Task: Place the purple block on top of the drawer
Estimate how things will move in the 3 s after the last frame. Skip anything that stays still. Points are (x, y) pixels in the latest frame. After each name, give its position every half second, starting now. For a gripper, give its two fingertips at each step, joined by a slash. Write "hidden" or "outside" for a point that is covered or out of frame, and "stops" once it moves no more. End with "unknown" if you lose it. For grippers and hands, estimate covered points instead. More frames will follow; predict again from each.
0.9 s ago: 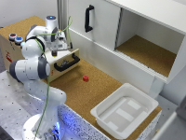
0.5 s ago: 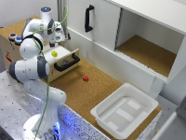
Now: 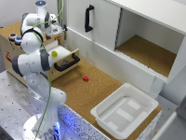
gripper: (50, 33)/(46, 34) (45, 31)/(42, 32) (44, 32)/(38, 34) (46, 31)/(37, 35) (51, 34)/(41, 37) (54, 43)/(45, 46) (58, 47)/(49, 50)

